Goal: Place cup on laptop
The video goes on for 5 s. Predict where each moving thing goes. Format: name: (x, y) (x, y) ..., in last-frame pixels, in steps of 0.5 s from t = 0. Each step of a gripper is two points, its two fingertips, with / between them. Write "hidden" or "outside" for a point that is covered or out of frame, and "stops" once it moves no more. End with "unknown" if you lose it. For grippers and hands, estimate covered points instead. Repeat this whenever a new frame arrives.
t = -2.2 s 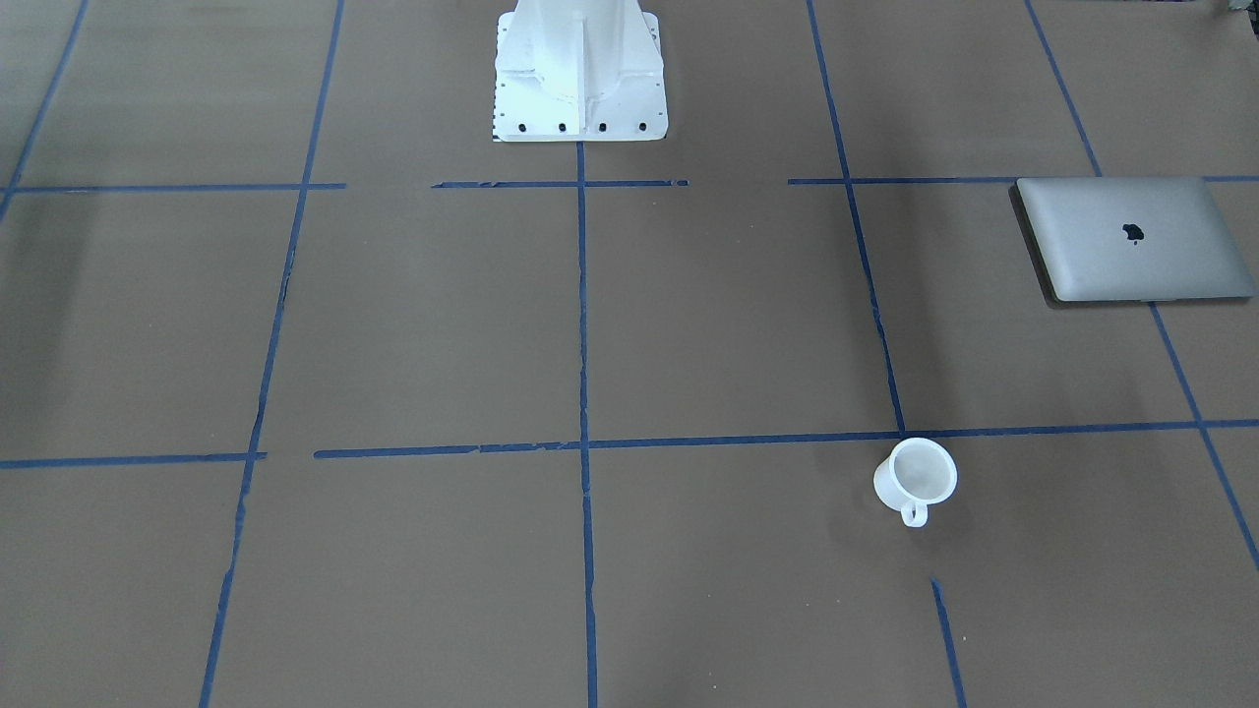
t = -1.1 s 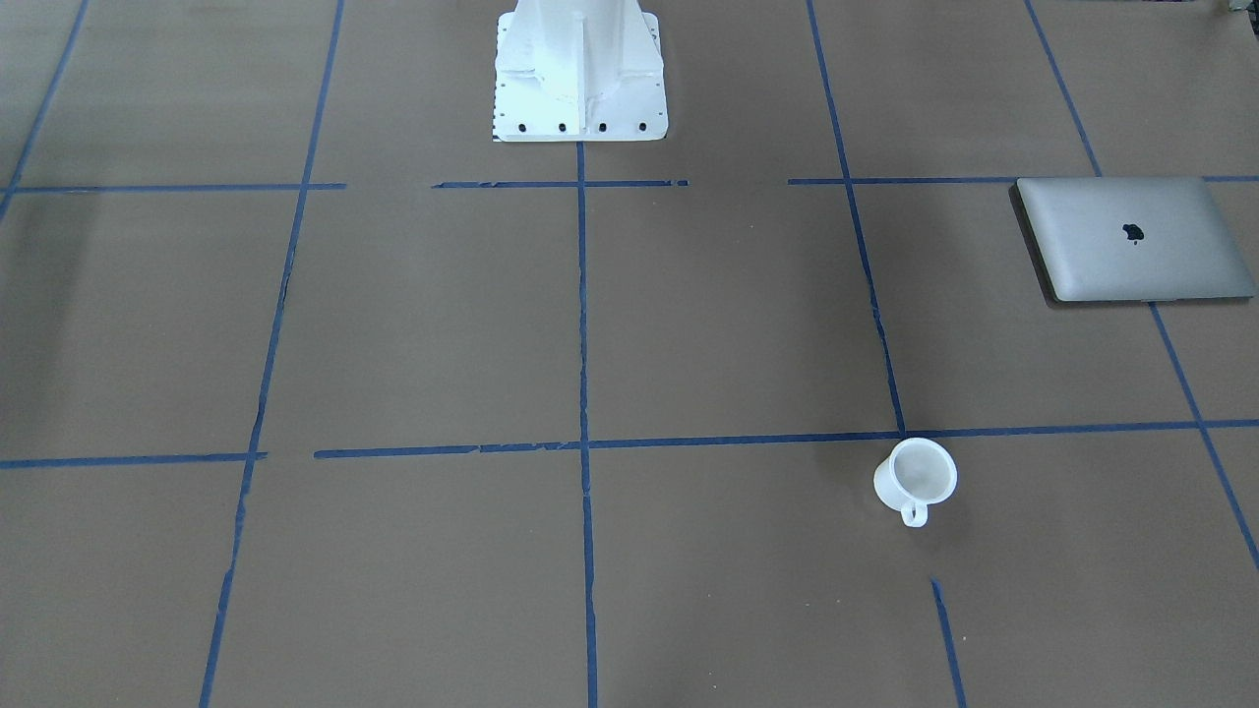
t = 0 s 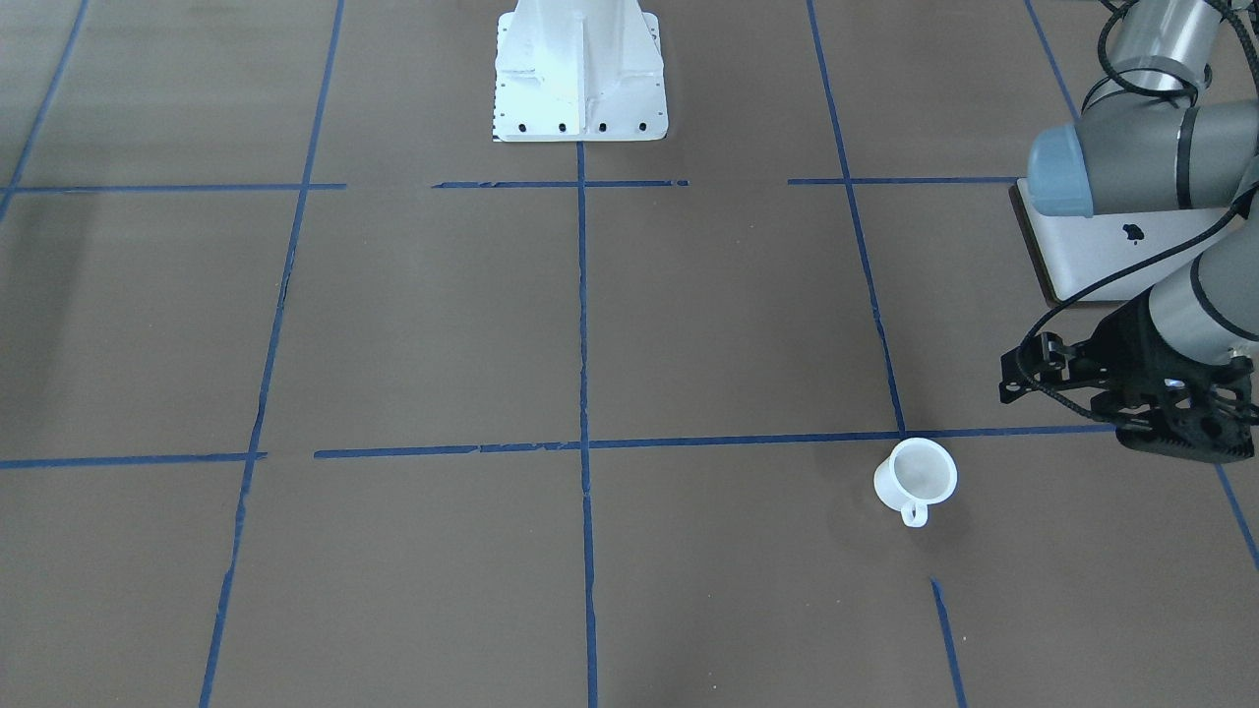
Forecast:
white cup with handle: (915, 480) (915, 480) (915, 480) (914, 479) (913, 478) (912, 477) (909, 474) (936, 474) (987, 424) (1048, 328) (1094, 255)
robot's left gripper: (1091, 410)/(1007, 395) (1008, 478)/(929, 469) (965, 500)/(891, 493) (952, 510)/(891, 504) (934, 516)/(897, 512) (930, 517)/(897, 514) (921, 520)/(898, 518) (939, 526)/(926, 526) (1001, 485)/(988, 485) (1067, 370)/(1054, 371) (1124, 269)/(1112, 269)

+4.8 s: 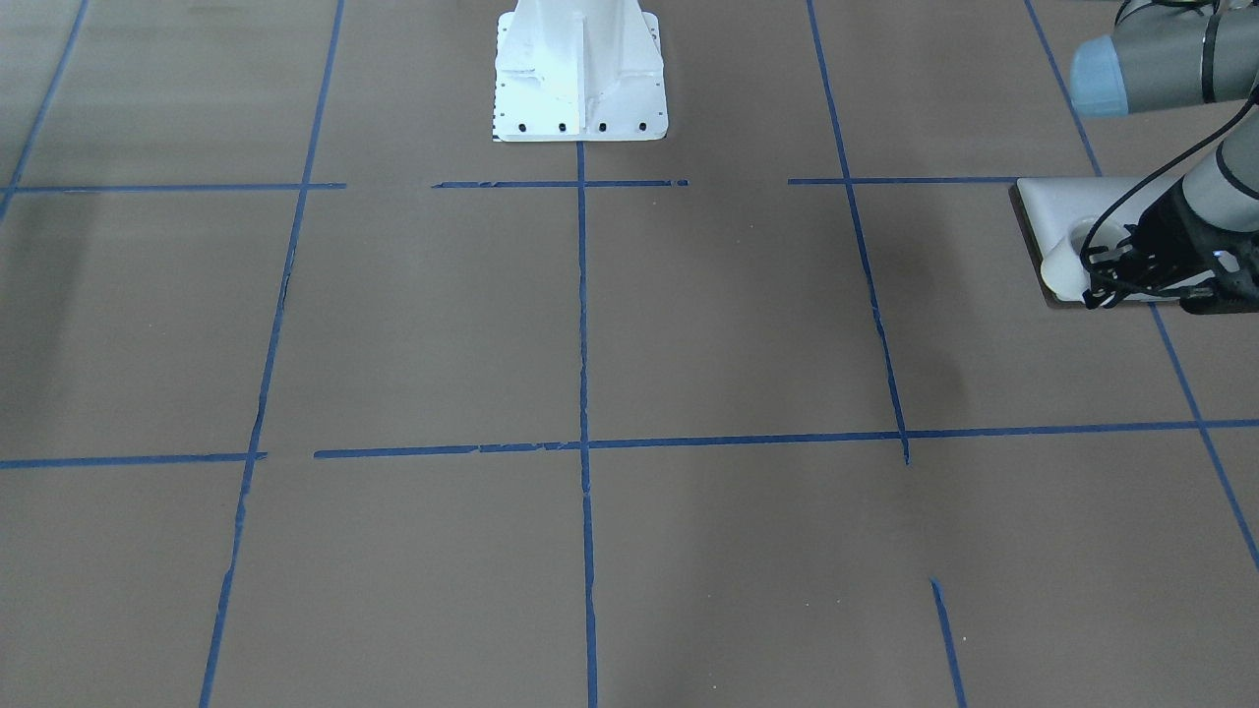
white cup with handle: (1080, 265) (1114, 241) (1145, 219) (1149, 223) stops
robot's left gripper: (1103, 302)/(1090, 302) (1145, 248)/(1134, 249) (1163, 254)/(1152, 255) (1171, 254)/(1161, 255) (1187, 254)/(1152, 255) (1233, 250)/(1168, 251) outside outside outside stops

